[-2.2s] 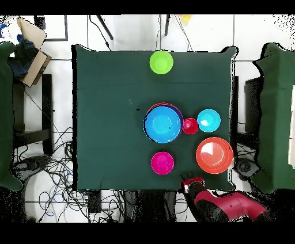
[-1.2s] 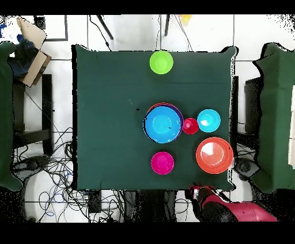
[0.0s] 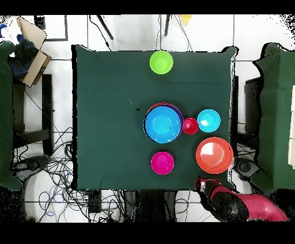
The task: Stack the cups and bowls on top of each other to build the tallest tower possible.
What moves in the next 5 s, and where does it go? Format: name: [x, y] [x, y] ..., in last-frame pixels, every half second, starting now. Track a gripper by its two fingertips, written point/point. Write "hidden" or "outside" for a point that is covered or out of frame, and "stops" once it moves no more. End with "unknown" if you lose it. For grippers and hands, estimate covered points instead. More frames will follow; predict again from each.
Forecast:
large orange bowl: [215, 155] [214, 151] [215, 147] [216, 145] [218, 145] [217, 147] stops
gripper: [200, 175]/[200, 175] [197, 168]/[205, 168] [197, 164]/[204, 163] [202, 163]/[210, 162] [209, 163]/[218, 164] [209, 164]/[217, 164] [205, 163]/[214, 163] [201, 158]/[209, 157] [196, 147]/[204, 146] [191, 143]/[199, 142] [193, 142]/[197, 142]

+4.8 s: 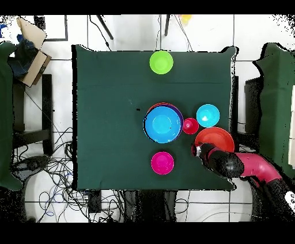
large orange bowl: [215, 145] [215, 146] [217, 146] [219, 151] [219, 163] [222, 172] [228, 174] [233, 176] [226, 171] [203, 150] [188, 130]
gripper: [193, 143]/[197, 142] [193, 142]/[197, 142] [196, 144]/[198, 144] [204, 156]/[204, 156] [204, 167]/[204, 167] [207, 173]/[207, 173] [214, 172]/[214, 172] [218, 175]/[218, 175] [213, 173]/[213, 173] [184, 152]/[184, 152] [170, 131]/[170, 131]

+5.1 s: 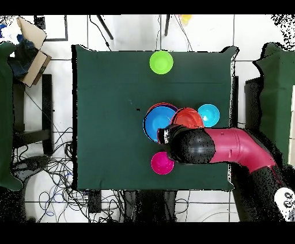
large orange bowl: [186, 128] [192, 128] [188, 134] [181, 139] [181, 142] [179, 139] [173, 130] [166, 128] stops
gripper: [170, 130]/[170, 130] [174, 129]/[174, 129] [169, 137]/[169, 137] [160, 141]/[160, 141] [163, 142]/[163, 142] [159, 138]/[159, 138] [150, 125]/[154, 125] [147, 125]/[157, 125] [153, 127]/[163, 127] [166, 139]/[176, 141] [189, 147]/[198, 152]

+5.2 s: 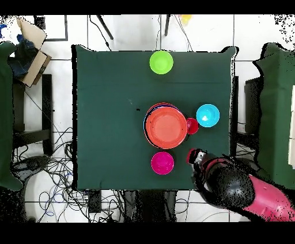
small light blue bowl: [208, 116] [208, 116] [208, 116] [208, 116] [208, 116] [208, 116] [208, 116] [208, 116] [207, 111] [206, 108] [206, 111]
gripper: [197, 150]/[206, 154] [208, 159]/[216, 163] [197, 165]/[205, 167] [185, 164]/[193, 164] [186, 164]/[194, 163] [194, 157]/[202, 158] [204, 147]/[211, 148] [207, 135]/[214, 137] [195, 121]/[203, 122] [198, 116]/[206, 117] [203, 115]/[211, 116]

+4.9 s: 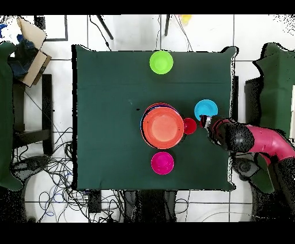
gripper: [203, 115]/[211, 116] [200, 115]/[208, 116] [199, 117]/[208, 117] [201, 121]/[210, 121] [198, 121]/[207, 122] [194, 119]/[203, 120] [188, 120]/[197, 120] [185, 121]/[193, 121] [188, 123]/[194, 123] [192, 122]/[192, 122] [194, 123]/[194, 123]

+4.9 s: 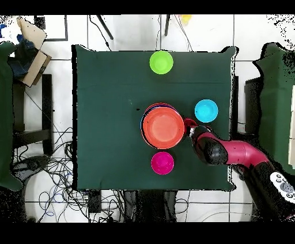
small red cup: [189, 127] [195, 133] [199, 136] [198, 135] [180, 130] [162, 123] [157, 117] [155, 119] stops
gripper: [193, 122]/[193, 122] [199, 129]/[199, 129] [206, 134]/[206, 134] [207, 133]/[207, 133] [189, 129]/[189, 129] [168, 122]/[168, 122] [162, 124]/[173, 124] [170, 125]/[180, 126] [186, 127]/[196, 129] [201, 122]/[210, 125] [203, 124]/[211, 127]

